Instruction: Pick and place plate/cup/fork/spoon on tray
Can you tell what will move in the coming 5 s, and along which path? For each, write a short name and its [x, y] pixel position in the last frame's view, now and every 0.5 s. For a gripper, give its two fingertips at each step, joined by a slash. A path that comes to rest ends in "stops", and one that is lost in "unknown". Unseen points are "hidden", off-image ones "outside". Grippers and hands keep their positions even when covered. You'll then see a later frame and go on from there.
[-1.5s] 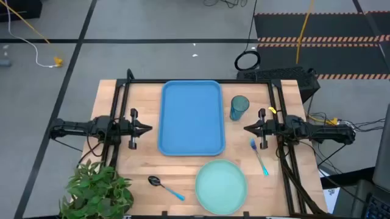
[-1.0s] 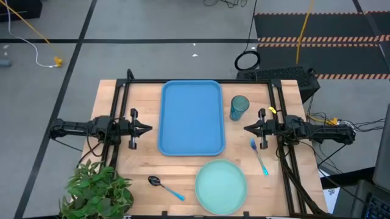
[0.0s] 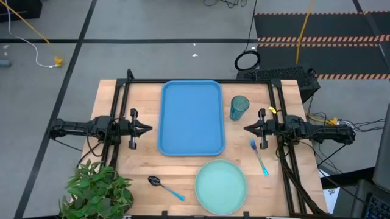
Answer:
robot's left gripper: [152, 128]/[152, 129] [152, 128]/[152, 129] [152, 128]/[152, 129] [149, 125]/[149, 126] [144, 116]/[144, 117] [148, 104]/[148, 106] [164, 119]/[164, 120] [173, 117]/[173, 118] [178, 121]/[178, 122] [178, 124]/[178, 125] [178, 125]/[178, 126]
robot's right gripper: [244, 129]/[244, 129] [244, 129]/[244, 129] [244, 129]/[244, 129] [244, 129]/[244, 129] [244, 128]/[244, 128] [245, 129]/[245, 129] [247, 129]/[247, 129] [239, 116]/[239, 116] [233, 107]/[233, 107] [233, 111]/[234, 109] [235, 114]/[236, 107]

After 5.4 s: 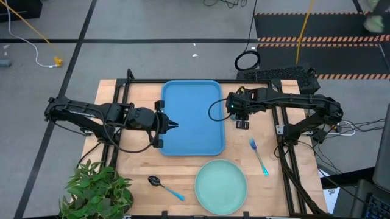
teal translucent cup: [239, 108] [235, 111] [231, 114] [221, 121] [209, 128] [208, 131] [207, 132] [210, 130] [208, 123] [191, 99] [183, 89]
robot's left gripper: [178, 125]/[178, 126] [180, 124]/[180, 125] [195, 126]/[195, 130] [208, 133]/[205, 141] [212, 140]/[208, 146] [209, 135]/[205, 139] [206, 137]/[204, 139] [205, 138]/[205, 138] [204, 135]/[204, 135] [193, 108]/[193, 108] [178, 82]/[178, 83]
robot's right gripper: [237, 113]/[238, 108] [236, 113]/[236, 113] [232, 122]/[232, 122] [224, 133]/[224, 133] [217, 137]/[217, 137] [216, 138]/[216, 138] [214, 141]/[214, 140] [211, 142]/[210, 140] [211, 135]/[211, 128] [222, 128]/[226, 121] [223, 128]/[227, 121]

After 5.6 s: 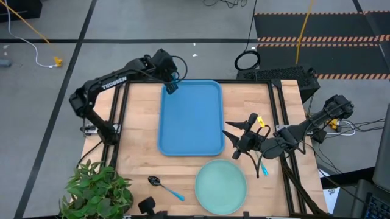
robot's left gripper: [173, 78]/[173, 78] [172, 79]/[172, 79] [173, 76]/[173, 76] [174, 78]/[175, 78] [172, 79]/[172, 80] [170, 79]/[172, 83] [176, 89]/[178, 94] [187, 130]/[186, 136] [189, 159]/[187, 166] [189, 169]/[186, 175] [189, 169]/[187, 176]
robot's right gripper: [223, 129]/[227, 122] [223, 129]/[227, 122] [223, 129]/[227, 122] [223, 129]/[227, 122] [223, 129]/[227, 122] [223, 130]/[227, 122] [222, 157]/[222, 148] [232, 188]/[231, 180] [241, 208]/[239, 201] [241, 208]/[238, 202] [241, 207]/[240, 204]

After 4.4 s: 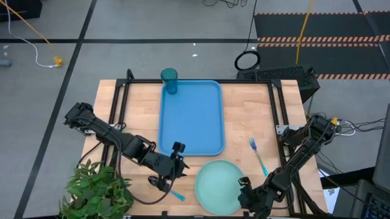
mint green plate: [221, 187] [220, 186] [221, 186] [219, 187] [217, 187] [214, 182] [197, 146] [193, 118] [191, 104] [188, 103] [188, 105]
robot's left gripper: [189, 169]/[186, 175] [189, 169]/[187, 176] [191, 170]/[188, 176] [191, 170]/[189, 176] [191, 170]/[189, 176] [187, 169]/[185, 175] [174, 158]/[173, 165] [169, 145]/[169, 152] [169, 144]/[170, 150] stops
robot's right gripper: [241, 208]/[238, 201] [240, 206]/[239, 204] [242, 207]/[239, 203] [242, 205]/[241, 204] [240, 215]/[240, 215] [232, 207]/[232, 207] [208, 171]/[208, 171] [194, 136]/[194, 136] [191, 123]/[191, 123] [187, 123]/[187, 123] [187, 124]/[187, 124]

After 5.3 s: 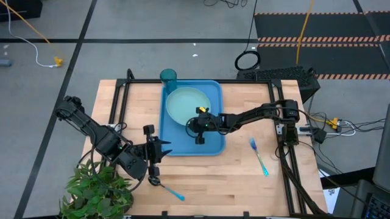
fork with blue handle: [259, 156] [259, 156] [259, 156] [259, 156] [259, 156] [259, 156] [257, 159] [253, 161] [253, 158] [251, 154] [239, 146]
robot's left gripper: [171, 143]/[172, 150] [174, 145]/[175, 151] [176, 145]/[177, 152] [178, 143]/[179, 150] [182, 147]/[182, 154] [182, 149]/[183, 156] [182, 149]/[183, 156] [184, 146]/[184, 152] [185, 144]/[185, 151] [185, 144]/[185, 151] [186, 141]/[186, 148]
robot's right gripper: [187, 125]/[187, 125] [189, 128]/[189, 125] [204, 140]/[206, 135] [239, 154]/[243, 150] [255, 158]/[259, 155] [257, 152]/[263, 148] [254, 154]/[259, 150] [247, 158]/[252, 153] [249, 155]/[251, 152] [249, 153]/[249, 153] [230, 143]/[230, 143]

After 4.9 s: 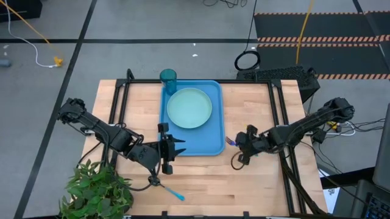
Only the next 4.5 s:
fork with blue handle: [243, 148] [221, 137] [202, 135] stops
robot's right gripper: [236, 145]/[236, 145] [211, 135]/[211, 135] [195, 134]/[195, 133] [192, 136]/[192, 136] [191, 136]/[191, 136] [191, 135]/[191, 135] [191, 135]/[191, 133] [190, 138]/[190, 136] [192, 138]/[192, 137] [193, 136]/[193, 136]

